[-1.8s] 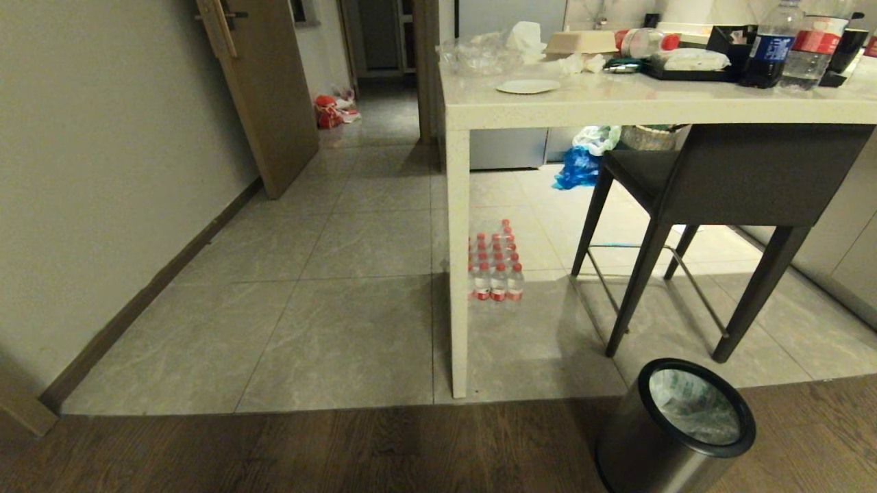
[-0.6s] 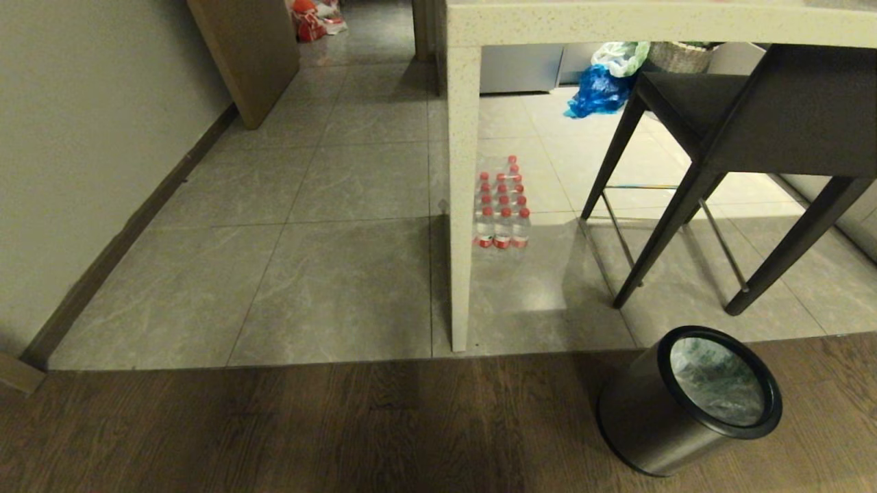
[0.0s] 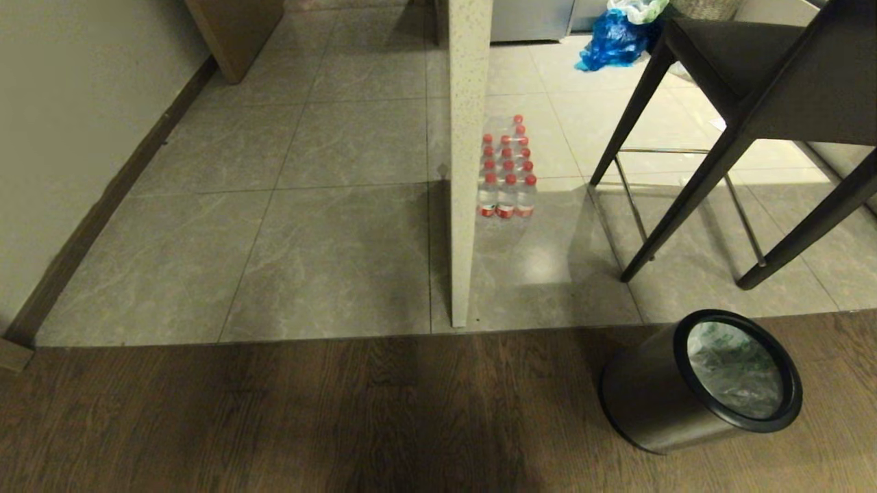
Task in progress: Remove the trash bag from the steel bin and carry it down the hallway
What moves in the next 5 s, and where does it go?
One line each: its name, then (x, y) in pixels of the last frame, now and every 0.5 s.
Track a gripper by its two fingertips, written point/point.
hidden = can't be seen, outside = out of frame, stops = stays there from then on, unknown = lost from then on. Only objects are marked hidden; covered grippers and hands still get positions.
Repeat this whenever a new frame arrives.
steel bin sleeve with black rim: (700, 381) (713, 367) (728, 357) (732, 355) (732, 355) (732, 355) (732, 355) (732, 355) (739, 353) (778, 334) (816, 283)
white trash bag with green print: (730, 371) (747, 362) (767, 355) (772, 353) (773, 353) (773, 353) (773, 353) (773, 353) (773, 353) (769, 350) (735, 327)
right gripper: outside outside outside outside outside (778, 362)/(841, 263) (734, 348)/(798, 264) (683, 332)/(738, 264) (682, 325)/(717, 281) (739, 303)/(757, 291) outside

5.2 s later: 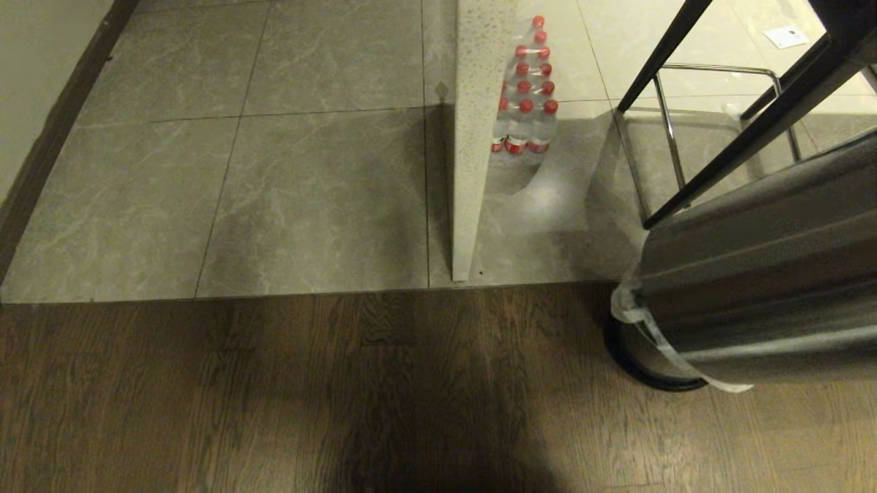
steel bin sleeve with black rim: (828, 257) (839, 264) (787, 263) (690, 220) (604, 217) (593, 220) stops
white trash bag with green print: (715, 315) (749, 329) (758, 343) stops
right gripper: outside outside outside (671, 177)/(683, 173) (569, 197)/(582, 188) (564, 221)/(582, 186) (616, 217)/(652, 144) (798, 378)/(816, 290) (824, 409)/(865, 331) (800, 390)/(835, 333) (769, 365)/(793, 331)

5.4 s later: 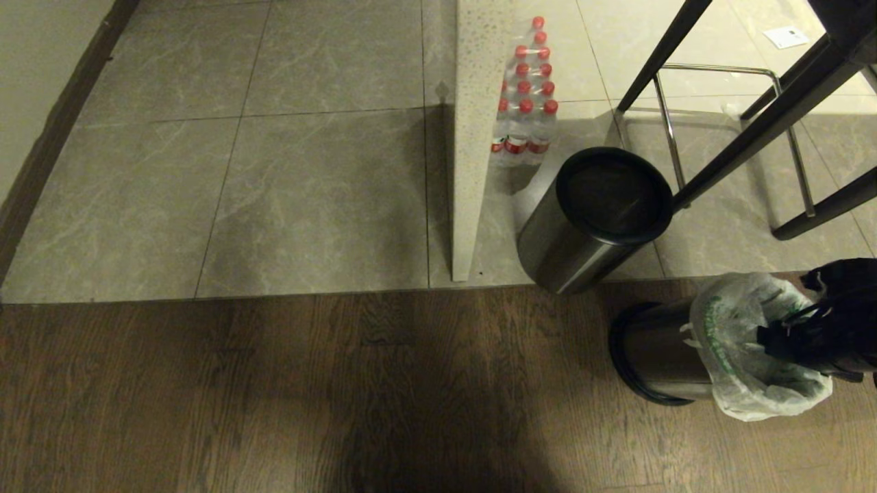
white trash bag with green print: (761, 346) (768, 345) (775, 343) (782, 344) (789, 389) (789, 434) (762, 480) (749, 472) (761, 472) (764, 486) (761, 477)
right gripper: (744, 345)/(761, 329) (766, 334)/(780, 321) (788, 323)/(800, 314) (809, 312)/(818, 307) outside outside outside outside outside outside outside

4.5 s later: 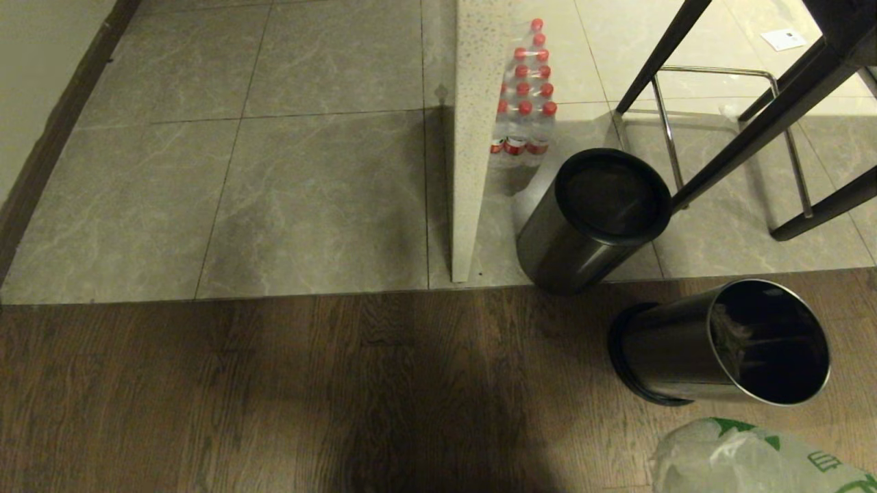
steel bin sleeve with black rim: (593, 220) (592, 223) (581, 243) (572, 264) (563, 286) (558, 308) (553, 330) (558, 338) (572, 340) (607, 340) (641, 338)

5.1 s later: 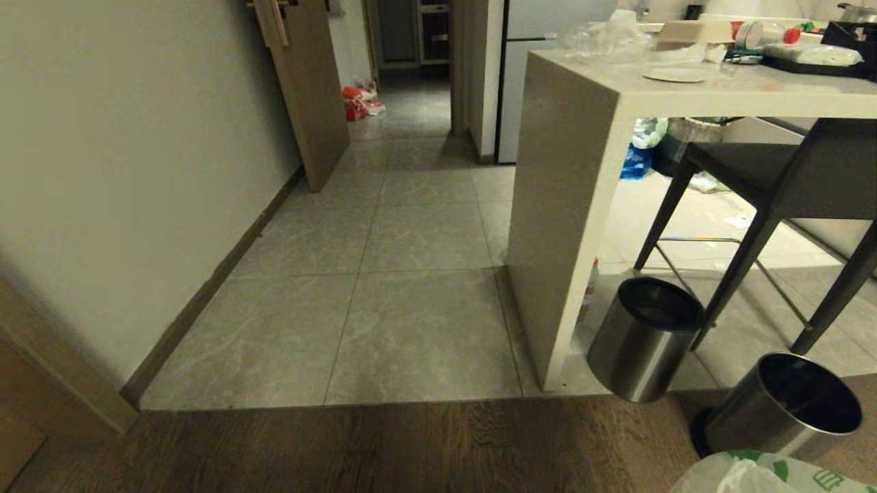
steel bin sleeve with black rim: (645, 338) (680, 338) (695, 353) (709, 369) (739, 400) (779, 434) hidden hidden hidden hidden hidden

